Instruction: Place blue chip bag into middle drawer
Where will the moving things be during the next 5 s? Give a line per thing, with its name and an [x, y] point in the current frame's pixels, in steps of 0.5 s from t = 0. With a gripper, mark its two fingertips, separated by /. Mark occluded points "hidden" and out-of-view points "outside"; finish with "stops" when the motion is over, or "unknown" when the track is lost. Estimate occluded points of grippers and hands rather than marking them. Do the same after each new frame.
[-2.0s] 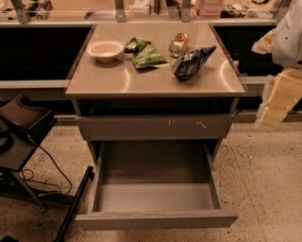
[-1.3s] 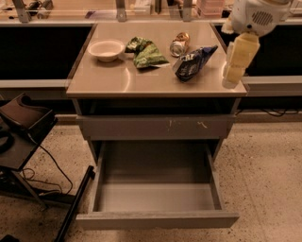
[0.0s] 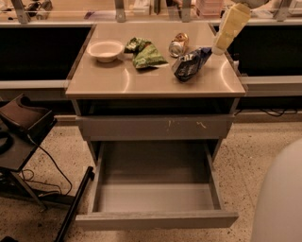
blue chip bag: [193, 63] [193, 63] [193, 63] [193, 63] [192, 64] [187, 62] [183, 59] [183, 60] [183, 63] [219, 49] [255, 34]
robot gripper: [217, 52]/[217, 42] [212, 54]/[213, 45] [202, 61]/[203, 51] [196, 67]/[197, 55] [191, 73]/[193, 60] [185, 82]/[186, 66] [182, 85]/[183, 69] [181, 84]/[182, 70] [179, 78]/[179, 73] [212, 67]/[212, 61] [246, 56]/[244, 49]

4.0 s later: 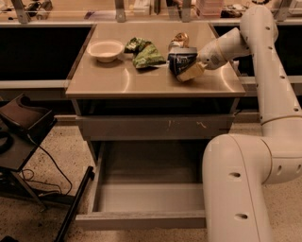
blue chip bag: [183, 63] [219, 49] [255, 34] [279, 26] [270, 35] [246, 69] [232, 87] [216, 104] [198, 126] [188, 141] [182, 151]
robot gripper: [179, 78]/[179, 73] [212, 67]/[212, 61] [246, 56]/[244, 49] [267, 49]/[265, 41] [254, 61]/[252, 53] [233, 92]/[231, 85] [220, 108]/[219, 101] [207, 123]/[206, 117] [190, 143]/[190, 137] [180, 156]/[180, 150] [176, 165]/[176, 160]

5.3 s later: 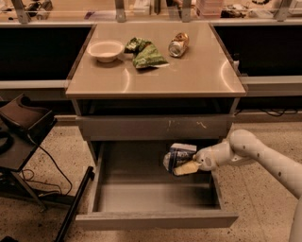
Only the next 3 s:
blue chip bag: [180, 159] [180, 166] [179, 173] [176, 178] [176, 180] stops
robot gripper: [174, 172]/[174, 166] [175, 179]/[175, 173] [176, 186]/[176, 181] [172, 189]/[172, 184] [172, 191]/[171, 185] stops

